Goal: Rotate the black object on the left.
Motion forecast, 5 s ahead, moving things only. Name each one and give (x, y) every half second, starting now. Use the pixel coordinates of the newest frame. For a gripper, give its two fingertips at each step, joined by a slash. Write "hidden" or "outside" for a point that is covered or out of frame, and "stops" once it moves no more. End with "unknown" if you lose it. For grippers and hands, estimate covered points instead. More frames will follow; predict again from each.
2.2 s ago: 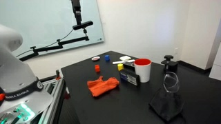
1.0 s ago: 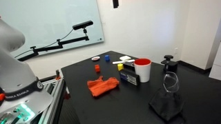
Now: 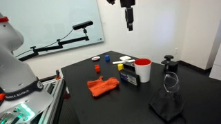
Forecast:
gripper: (131, 31)/(130, 29) (151, 36)/(148, 33) (167, 34)/(164, 30) (174, 39)/(173, 35) (167, 50)/(166, 45) (169, 51)/(167, 46) (172, 54)/(169, 49) (174, 57)/(171, 52) (172, 59)/(169, 54) (171, 59)/(168, 54) (170, 61)/(168, 56)

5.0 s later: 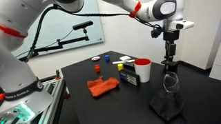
gripper: (170, 61)/(168, 56) (171, 61)/(169, 59) (171, 61)/(168, 59) (173, 62)/(167, 59) (176, 61)/(168, 59) (185, 57)/(172, 53) (180, 55)/(171, 51) (169, 57)/(164, 54) (170, 56)/(165, 53) (171, 58)/(165, 54) (173, 59)/(167, 55)

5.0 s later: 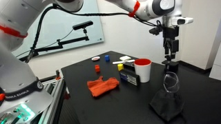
black clamp with knob: (170, 64) (170, 64) (170, 64) (171, 64) (171, 64) (171, 64) (171, 64) (171, 64) (172, 64) (175, 65) (175, 65)
gripper: (173, 59)/(167, 55) (173, 61)/(167, 57) (174, 61)/(170, 58) (174, 61)/(172, 59) (174, 61)/(171, 59) (174, 60)/(169, 59) (175, 60)/(169, 59) (175, 59)/(168, 59) (176, 59)/(169, 59) (182, 59)/(173, 59) (192, 48)/(173, 51)

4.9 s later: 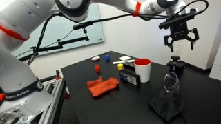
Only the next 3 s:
gripper: (192, 49)/(173, 52) (180, 42)/(166, 44) (167, 32)/(155, 35) (150, 38)/(140, 40) (137, 47)/(128, 47) (131, 48)/(123, 48) (130, 48)/(123, 47)

